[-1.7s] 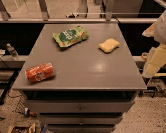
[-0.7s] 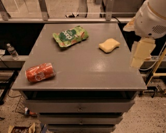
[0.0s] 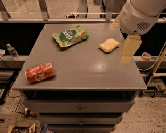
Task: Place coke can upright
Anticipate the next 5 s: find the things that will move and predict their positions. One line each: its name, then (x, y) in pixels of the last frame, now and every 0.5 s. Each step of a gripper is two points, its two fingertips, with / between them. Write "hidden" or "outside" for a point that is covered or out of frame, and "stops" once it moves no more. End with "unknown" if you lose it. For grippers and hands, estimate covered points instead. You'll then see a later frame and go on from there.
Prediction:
robot gripper: (124, 67)/(110, 27) (108, 64)/(91, 26) (97, 64)/(77, 26) (86, 66)/(65, 29) (67, 71)/(51, 37) (48, 76)/(38, 44) (38, 81)/(30, 50) (35, 83)/(29, 55) (38, 84)/(32, 57) (39, 83)/(34, 61) (39, 79)/(36, 65)

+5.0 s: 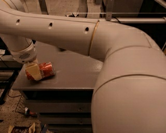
red coke can: (40, 71) (37, 69) (35, 66) (35, 59) (36, 57) (37, 57) (39, 58) (43, 57) (45, 57) (46, 59) (46, 59)
robot gripper: (39, 79)/(36, 65) (37, 77)/(34, 63) (35, 74)/(32, 61) (34, 65)/(31, 51) (34, 62)/(32, 48) (34, 63)/(34, 48) (35, 63)/(36, 48) (38, 62)/(42, 47) (40, 62)/(45, 47) (41, 63)/(46, 49) (41, 63)/(46, 50)

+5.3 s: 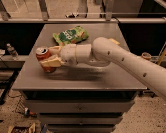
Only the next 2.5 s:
robot gripper: (40, 63)/(45, 50) (40, 65)/(46, 48) (38, 70)/(49, 44) (46, 69)/(57, 38) (60, 56)/(75, 23) (70, 47)/(87, 11)

